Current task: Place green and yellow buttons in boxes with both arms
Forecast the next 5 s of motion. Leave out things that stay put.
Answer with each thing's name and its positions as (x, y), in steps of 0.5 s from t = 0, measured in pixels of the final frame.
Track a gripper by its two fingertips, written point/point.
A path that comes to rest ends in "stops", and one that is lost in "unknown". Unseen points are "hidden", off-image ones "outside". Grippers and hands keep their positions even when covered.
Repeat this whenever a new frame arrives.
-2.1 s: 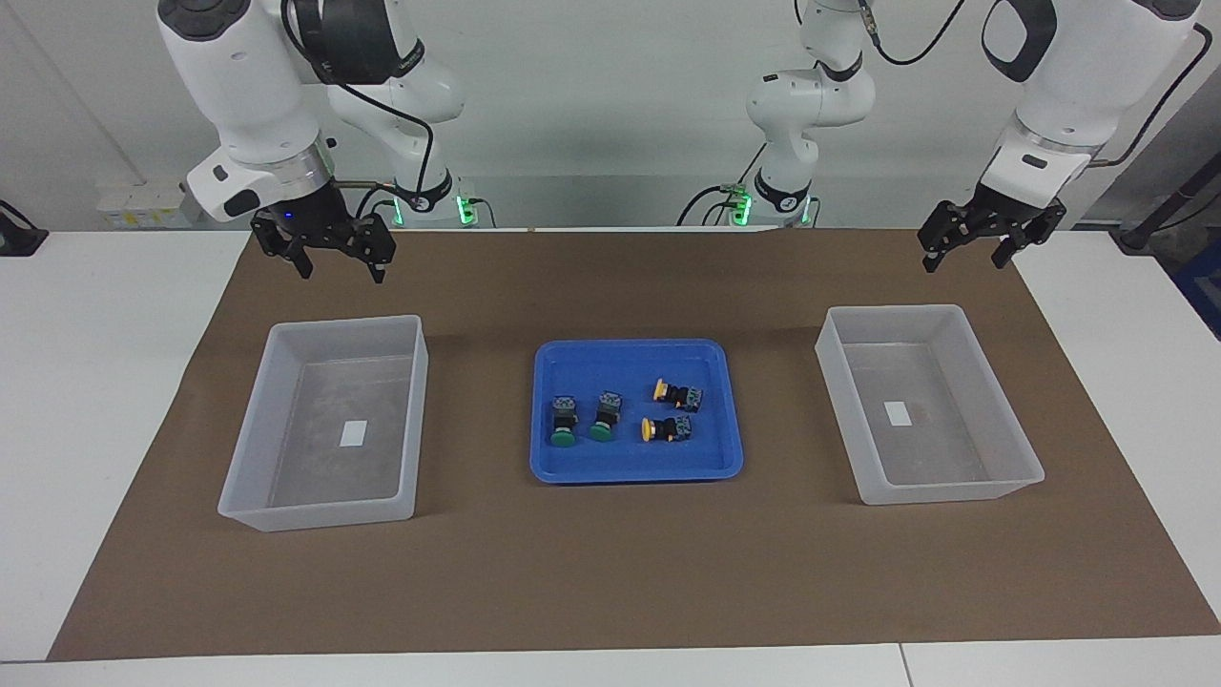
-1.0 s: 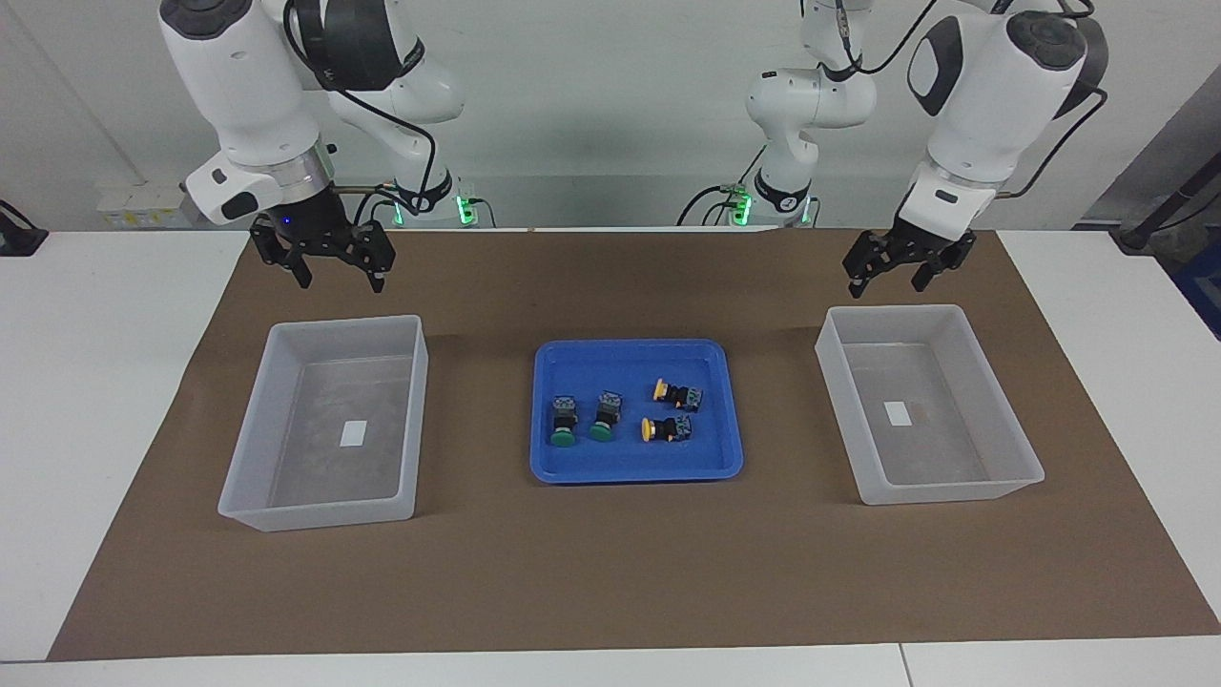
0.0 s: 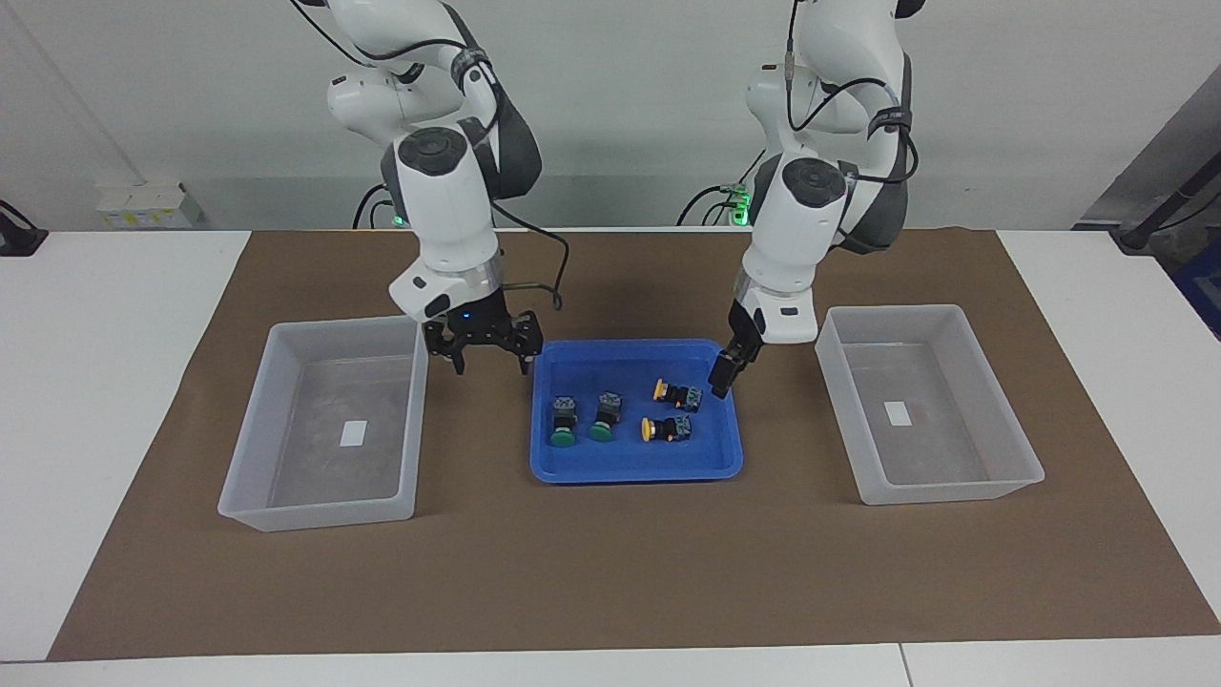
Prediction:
green push button: (563, 422) (563, 422) (563, 422) (563, 422) (563, 422) (563, 422) (562, 422) (552, 418) (413, 410) (335, 438) (318, 464)
yellow push button: (677, 395) (677, 395) (677, 395) (677, 395) (678, 394) (680, 389) (689, 387) (774, 368) (886, 370) (911, 383) (904, 398)
robot's left gripper: (722, 395)/(748, 362) (696, 419)/(713, 380) (679, 410)/(694, 372) (677, 411)/(690, 374) (677, 411)/(687, 380) (679, 407)/(685, 388) (686, 404)/(694, 385) (770, 386)/(783, 367) (874, 384)/(895, 372) (897, 397)/(920, 391) (889, 404)/(912, 401)
robot's right gripper: (461, 370)/(521, 370) (518, 408)/(574, 405) (553, 411)/(605, 406) (547, 415)/(599, 411) (543, 418)/(593, 415) (542, 420)/(588, 418) (549, 420)/(584, 419) (546, 419)/(569, 419) (413, 406)/(439, 409) (318, 435)/(345, 434) (315, 463)/(340, 461)

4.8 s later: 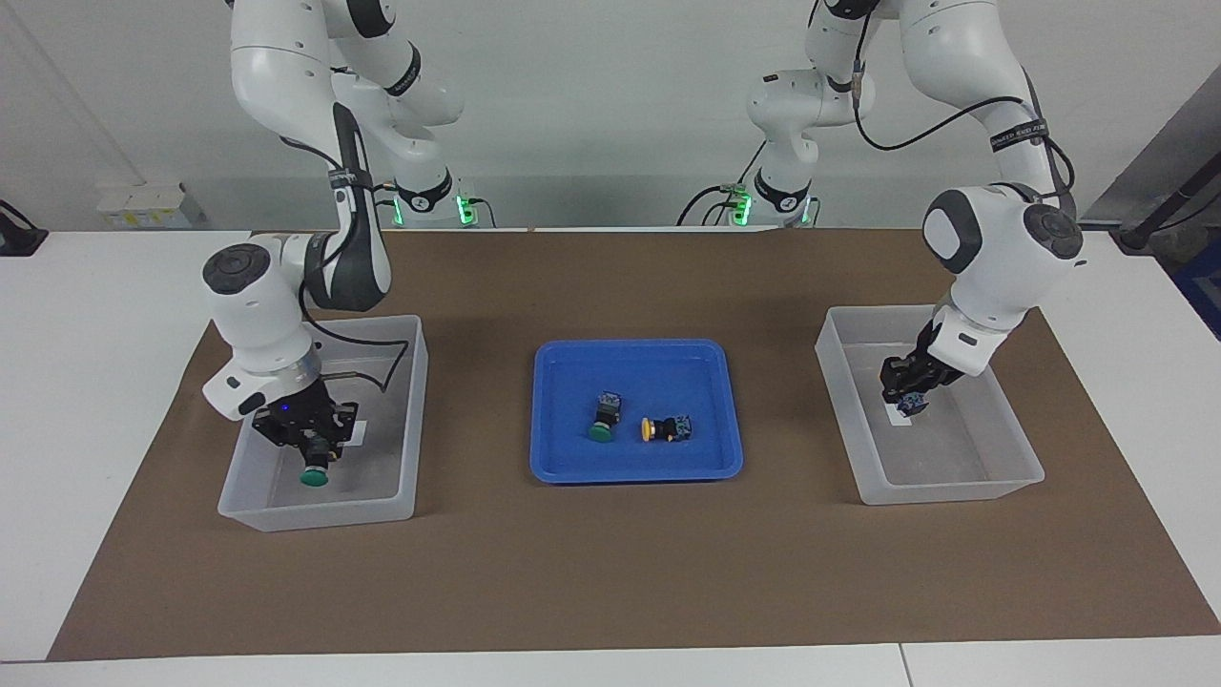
green push button: (605, 416) (605, 416) (605, 416) (605, 416) (605, 416) (605, 416) (605, 416) (602, 416) (550, 424) (413, 427) (360, 437)
robot's left gripper: (891, 400)/(914, 397) (889, 403)/(914, 401) (890, 402)/(924, 401) (889, 399)/(911, 394) (783, 408)/(793, 396) (706, 420)/(713, 401) (694, 448)/(695, 420) (687, 454)/(680, 416) (681, 449)/(670, 408) (669, 442)/(655, 400) (683, 447)/(664, 407)
robot's right gripper: (310, 456)/(335, 455) (313, 463)/(340, 461) (291, 459)/(351, 454) (371, 415)/(433, 415) (471, 394)/(529, 399) (549, 401)/(602, 406) (580, 402)/(629, 407) (592, 410)/(617, 412) (541, 415)/(564, 418) (402, 415)/(428, 416) (346, 429)/(372, 425)

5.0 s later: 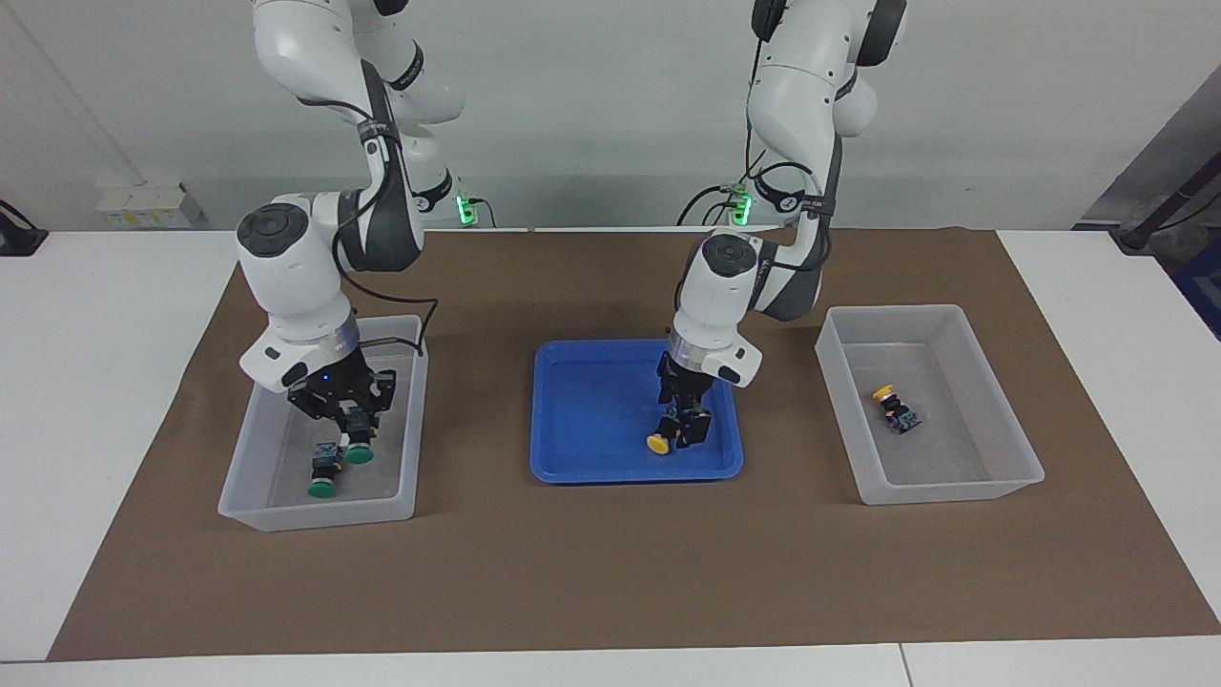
green push button: (359, 437) (349, 469) stops
yellow push button: (668, 433) (668, 433) (668, 437) (696, 440) (816, 429) (910, 399) (936, 388) (955, 379) (951, 410) (943, 419) (941, 422)
robot's left gripper: (683, 447)/(664, 407) (683, 446)/(666, 413) (681, 444)/(670, 421) (708, 449)/(701, 424) (836, 440)/(834, 412) (934, 414)/(945, 393) (956, 393)/(979, 386) (957, 390)/(986, 385) (953, 383)/(1004, 377) (968, 348)/(1025, 344) (950, 298)/(1011, 297)
robot's right gripper: (345, 430)/(372, 427) (336, 461)/(362, 458) (316, 462)/(372, 454) (312, 427)/(373, 426) (316, 353)/(380, 357) (291, 310)/(355, 316) stops

